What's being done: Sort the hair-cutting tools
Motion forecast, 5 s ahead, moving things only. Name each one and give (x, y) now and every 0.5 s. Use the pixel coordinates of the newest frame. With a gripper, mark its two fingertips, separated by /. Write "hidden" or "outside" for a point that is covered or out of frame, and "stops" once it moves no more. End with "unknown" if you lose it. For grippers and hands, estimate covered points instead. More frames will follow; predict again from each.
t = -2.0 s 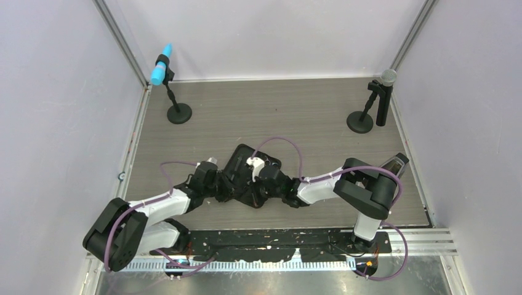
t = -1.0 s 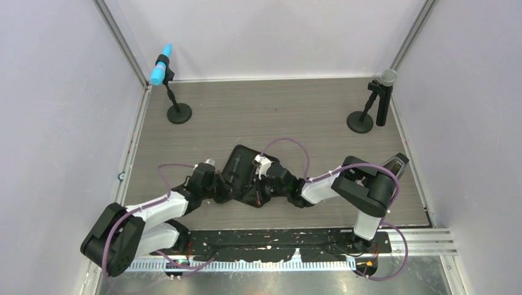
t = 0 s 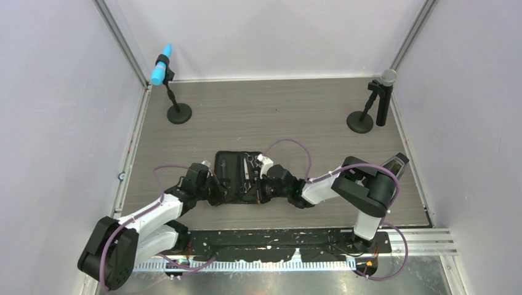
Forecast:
black zippered tool case: (239, 178) (230, 184) (230, 186) (231, 183) (230, 187) (231, 188) (232, 188) (233, 188) (233, 188) (237, 186) (254, 174)
robot's left gripper: (235, 197)/(235, 196) (238, 206)/(238, 206) (242, 205)/(242, 205) (236, 207)/(236, 206) (237, 210)/(237, 210) (238, 210)/(238, 210) (240, 210)/(241, 210) (241, 210)/(241, 210) (241, 210)/(241, 210) (241, 210)/(241, 210) (244, 201)/(244, 201)
robot's right gripper: (246, 197)/(246, 197) (246, 197)/(247, 197) (253, 192)/(257, 190) (249, 159)/(257, 153) (241, 164)/(246, 159) (263, 156)/(263, 155) (262, 151)/(269, 147) (240, 164)/(245, 161) (242, 166)/(246, 164) (244, 168)/(246, 166) (271, 162)/(271, 162)

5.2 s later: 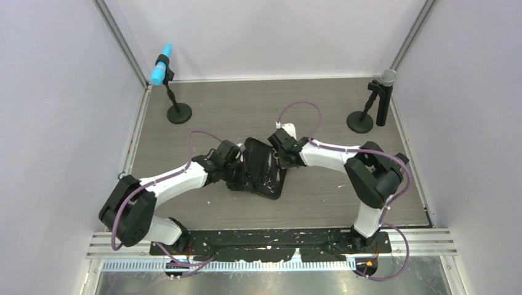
black zippered tool case: (262, 168) (265, 175) (265, 175) (262, 178) (258, 181) (254, 184) (253, 184) (253, 184) (246, 185) (248, 186) (251, 187)
robot's left gripper: (252, 190)/(252, 190) (248, 194)/(249, 194) (248, 194)/(248, 194) (248, 194)/(248, 194) (245, 190)/(245, 190) (234, 206)/(235, 206) (217, 197)/(233, 195) (217, 173)/(233, 171) (229, 176)/(240, 175) (247, 187)/(256, 185) (254, 186)/(263, 184)
robot's right gripper: (289, 163)/(289, 163) (288, 171)/(296, 168) (276, 154)/(284, 148) (279, 154)/(280, 154) (285, 151)/(285, 151) (305, 142)/(306, 142) (289, 153)/(298, 153) (275, 187)/(284, 189) (255, 178)/(263, 180) (254, 159)/(262, 160) (264, 166)/(271, 166)

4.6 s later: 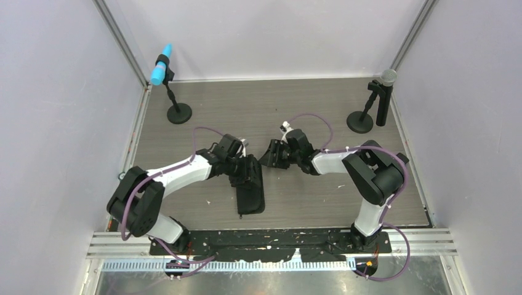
black zippered tool case: (250, 187) (252, 187) (253, 186) (252, 185) (256, 185) (261, 185) (262, 185) stops
robot's left gripper: (251, 187)/(260, 184) (254, 186)/(264, 183) (254, 186)/(264, 183) (236, 188)/(245, 185) (243, 196)/(251, 193) (252, 194)/(255, 193) stops
robot's right gripper: (259, 163)/(267, 164) (263, 167)/(270, 168) (261, 178)/(265, 179) (262, 178)/(265, 179) (262, 177)/(265, 177) (270, 177)/(276, 176) (272, 213)/(279, 208) (261, 221)/(269, 214) (262, 220)/(269, 214) (262, 216)/(267, 213) (269, 212)/(269, 211)

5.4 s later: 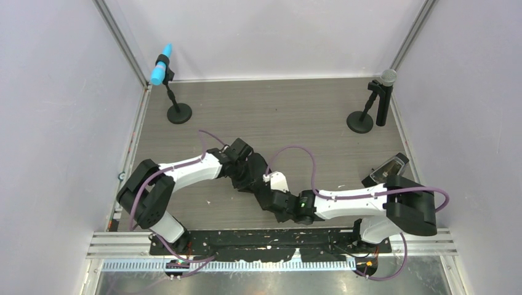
black zippered tool case: (265, 182) (257, 181) (251, 181) (254, 182) (256, 182) (257, 182) (259, 180) (259, 180) (259, 179) (255, 181) (250, 183)
robot's left gripper: (252, 190)/(255, 189) (237, 188)/(250, 184) (225, 204)/(237, 196) (230, 205)/(237, 198) (234, 200)/(234, 200) (232, 192)/(233, 192) (233, 191)/(233, 191) (233, 192)/(233, 191) (233, 191)/(233, 191) (234, 191)/(234, 191) (220, 189)/(230, 184)
robot's right gripper: (278, 211)/(278, 211) (272, 209)/(273, 209) (245, 210)/(245, 210) (243, 212)/(243, 211) (254, 212)/(255, 212) (276, 202)/(277, 202) (248, 211)/(256, 204) (246, 209)/(253, 203) (249, 205)/(251, 203) (264, 198)/(264, 197) (274, 191)/(275, 191)

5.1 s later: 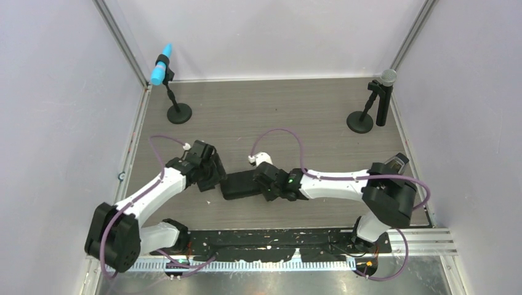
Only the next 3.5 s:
black zippered tool case: (249, 183) (232, 181) (232, 180) (229, 183) (231, 183) stops
robot's left gripper: (215, 186)/(228, 180) (209, 204)/(221, 194) (219, 200)/(227, 192) (218, 194)/(225, 184) (225, 193)/(226, 193) (226, 193)/(226, 193) (230, 195)/(230, 195) (206, 176)/(224, 171)
robot's right gripper: (265, 193)/(265, 193) (232, 201)/(232, 201) (232, 202)/(232, 202) (230, 205)/(230, 204) (232, 205)/(232, 205) (264, 200)/(265, 200) (268, 191)/(270, 190) (293, 165)/(317, 158)

